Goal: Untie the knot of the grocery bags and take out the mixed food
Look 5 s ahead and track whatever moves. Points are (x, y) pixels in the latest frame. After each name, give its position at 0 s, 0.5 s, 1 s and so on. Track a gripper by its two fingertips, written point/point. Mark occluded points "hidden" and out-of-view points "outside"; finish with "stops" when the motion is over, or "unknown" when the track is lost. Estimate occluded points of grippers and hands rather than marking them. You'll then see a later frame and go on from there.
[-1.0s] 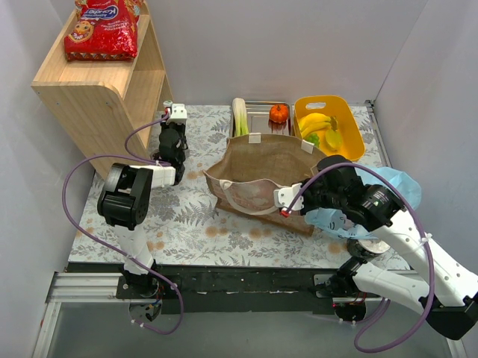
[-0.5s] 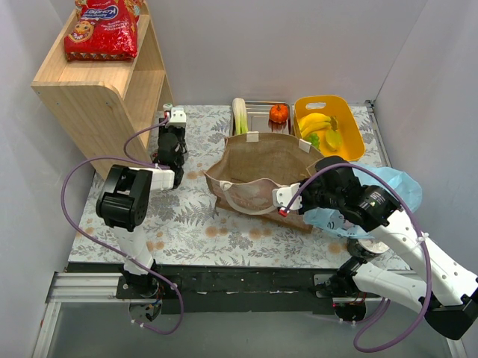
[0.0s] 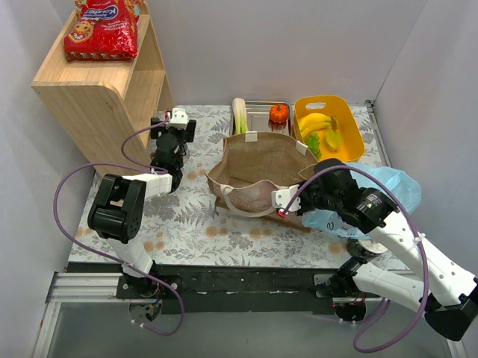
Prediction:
silver drink can: hidden (161, 165) (161, 165) (161, 165) (161, 165) (161, 165) (160, 165) (156, 166) (153, 165) (148, 163) (148, 163)
robot's left gripper: (159, 119)/(184, 121) (158, 47)/(191, 54) outside outside (47, 4)/outside (70, 21)/(116, 16) (73, 28)/(118, 22) (75, 29)/(119, 23) (79, 32)/(122, 28) (78, 31)/(121, 27) (71, 26)/(117, 22)
robot's right gripper: (292, 188)/(292, 188) (283, 187)/(286, 160) (216, 125)/(220, 112) (164, 171)/(164, 171) (176, 160)/(176, 160) (172, 159)/(172, 159) (162, 158)/(162, 158) (169, 169)/(169, 169) (158, 162)/(158, 162) (175, 175)/(175, 175) (201, 146)/(201, 146)

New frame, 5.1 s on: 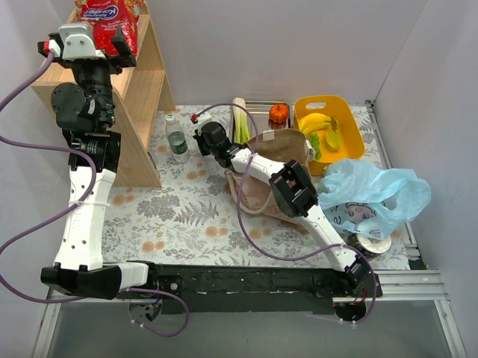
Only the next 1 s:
clear water bottle with green label: (176, 139) (172, 139) (165, 142)
robot's right gripper: (202, 143)/(202, 143) (185, 148)/(185, 148) (191, 153)/(196, 149)

